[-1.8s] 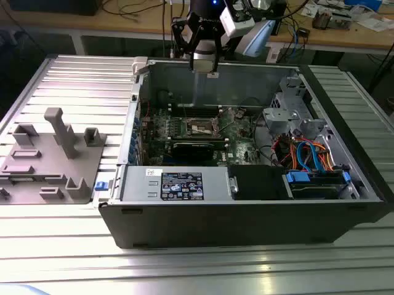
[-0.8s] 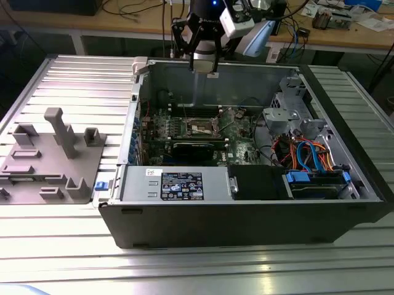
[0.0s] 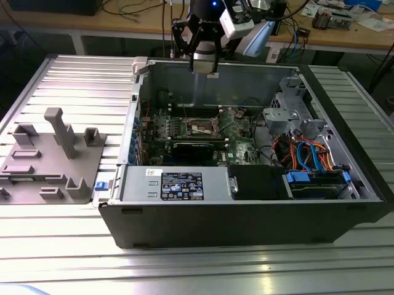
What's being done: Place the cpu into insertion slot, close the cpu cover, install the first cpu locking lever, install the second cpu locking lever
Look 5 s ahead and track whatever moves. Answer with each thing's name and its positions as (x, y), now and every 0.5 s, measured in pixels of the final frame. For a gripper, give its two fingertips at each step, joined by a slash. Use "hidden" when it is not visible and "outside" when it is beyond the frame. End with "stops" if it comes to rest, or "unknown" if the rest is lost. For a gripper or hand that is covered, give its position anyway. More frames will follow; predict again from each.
silver square CPU: (203, 67) (203, 68) (203, 68) (203, 69) (203, 69) (203, 69) (203, 71) (203, 73) (203, 74) stops
gripper: (213, 71)/(193, 69) (213, 71)/(193, 70) (212, 72)/(193, 70) (212, 72)/(193, 71) (212, 73)/(193, 71) (212, 73)/(193, 72) (212, 74)/(193, 73) (212, 74)/(193, 73) (212, 78)/(193, 76) stops

